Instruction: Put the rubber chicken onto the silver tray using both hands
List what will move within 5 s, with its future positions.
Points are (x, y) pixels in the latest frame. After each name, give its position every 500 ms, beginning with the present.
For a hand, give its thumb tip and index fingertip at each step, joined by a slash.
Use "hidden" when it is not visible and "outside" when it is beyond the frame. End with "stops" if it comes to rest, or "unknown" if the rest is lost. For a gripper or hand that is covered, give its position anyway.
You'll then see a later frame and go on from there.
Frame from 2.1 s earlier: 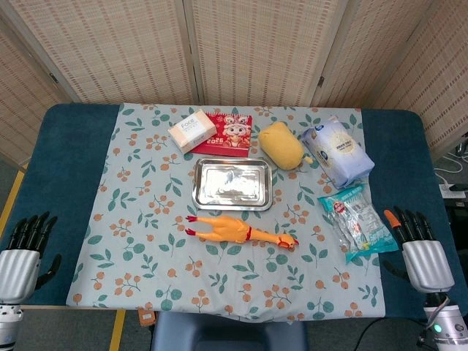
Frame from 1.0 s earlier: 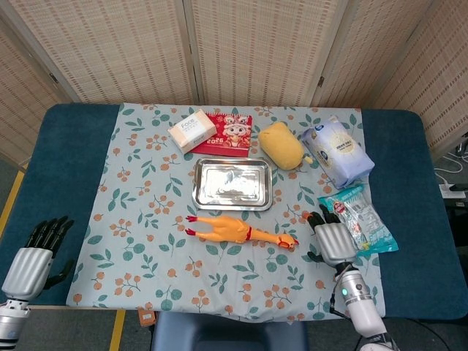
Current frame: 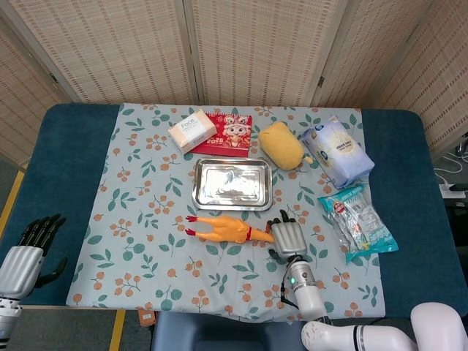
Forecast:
orange rubber chicken: (240, 232) (238, 235) (223, 228) (199, 229) (185, 226) (181, 227) (181, 230) (182, 229) (185, 232) (186, 227) (185, 223)
left robot hand: (67, 257)/(65, 218) (64, 258)/(64, 218) (81, 259)/(83, 220) (127, 251)/(140, 215) (158, 243)/(173, 205) (173, 243)/(187, 205) (175, 241)/(182, 217) (175, 239)/(181, 215) (177, 243)/(185, 217) (175, 249)/(189, 209) (175, 232)/(184, 210)
right robot hand: (270, 250)/(267, 226) (269, 248)/(268, 230) (258, 238)/(258, 221) (236, 234)/(235, 219) (222, 232)/(222, 216) (218, 232)/(218, 217) (218, 230)/(218, 216) (220, 232)/(220, 217) stops

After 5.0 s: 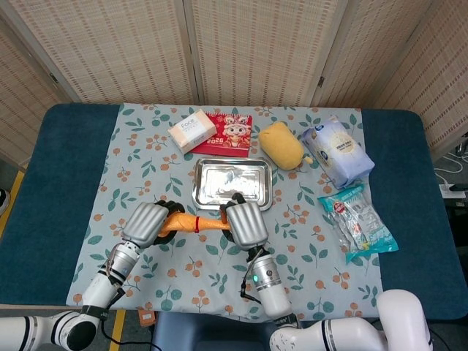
orange rubber chicken: (185, 223) (186, 227) (192, 230) (197, 237) (208, 225) (223, 195) (229, 184) (226, 178) (228, 183) (230, 186) (230, 187)
left robot hand: (175, 232)/(184, 210) (177, 234)/(184, 213) (183, 241)/(194, 200) (187, 254)/(200, 208) (184, 251)/(195, 203) (159, 222)/(162, 175) (155, 223)/(158, 178) (157, 222)/(159, 179) (159, 226)/(162, 182) (140, 232)/(143, 188) (107, 237)/(110, 193)
right robot hand: (223, 230)/(223, 216) (223, 230)/(223, 216) (227, 230)/(227, 216) (230, 230)/(230, 216) (241, 224)/(241, 211) (251, 211)/(254, 198) (254, 201)/(257, 186) (250, 198)/(253, 181) (252, 201)/(252, 167) (278, 214)/(274, 169) (319, 233)/(314, 182)

